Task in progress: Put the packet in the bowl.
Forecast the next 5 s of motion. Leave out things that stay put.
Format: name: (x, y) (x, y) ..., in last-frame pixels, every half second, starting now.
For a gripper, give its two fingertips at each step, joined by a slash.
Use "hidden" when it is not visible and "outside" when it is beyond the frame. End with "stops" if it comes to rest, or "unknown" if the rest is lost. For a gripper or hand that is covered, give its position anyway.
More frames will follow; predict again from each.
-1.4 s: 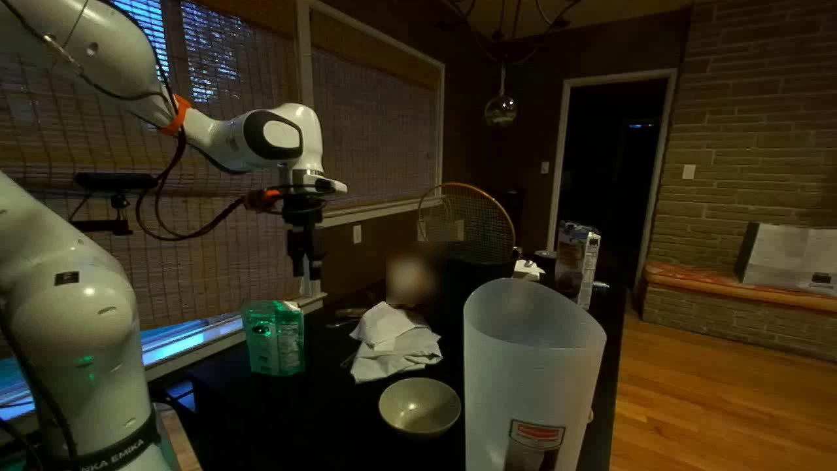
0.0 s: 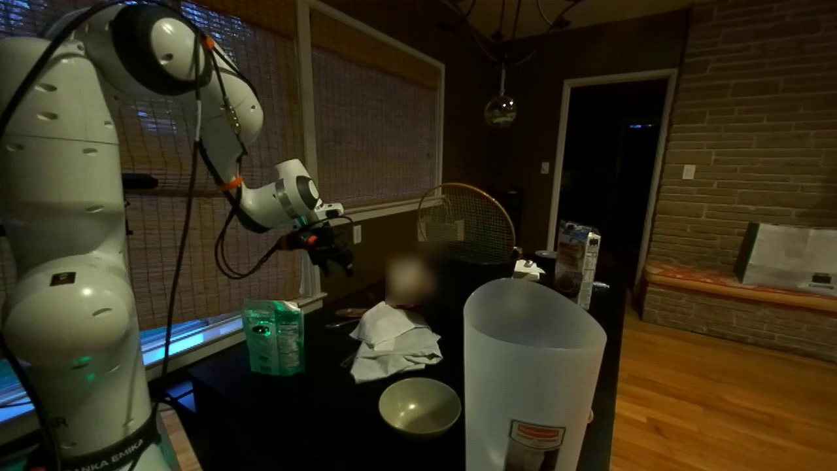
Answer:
brown snack packet: (351, 313) (351, 313) (351, 313) (351, 313) (351, 313) (351, 313) (351, 312) (352, 310) (351, 307) (348, 294) (346, 280)
gripper: (351, 274)/(331, 274) (353, 273)/(332, 275) (354, 289)/(329, 293) (345, 292)/(321, 298) (345, 297)/(322, 305) (346, 304)/(332, 310) (345, 306)/(339, 309) (345, 303)/(335, 308) (343, 305)/(335, 309) (342, 307)/(342, 308) (343, 268)/(343, 268)

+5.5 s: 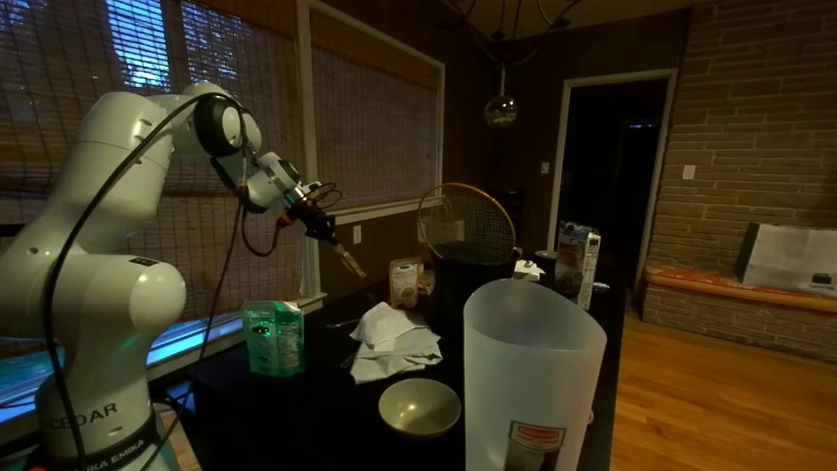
brown snack packet: (351, 262) (322, 261) (323, 267) (325, 287) (328, 302) (348, 321) (373, 357) (379, 379) (399, 377) (416, 381) (413, 389)
gripper: (337, 242)/(337, 242) (318, 236)/(318, 236) (326, 242)/(326, 242) (332, 256)/(332, 256) (326, 261)/(326, 261) (352, 282)/(352, 282) (384, 314)/(384, 314) (390, 333)/(390, 333) (410, 332)/(410, 332) (421, 339)/(421, 339) (416, 350)/(417, 350)

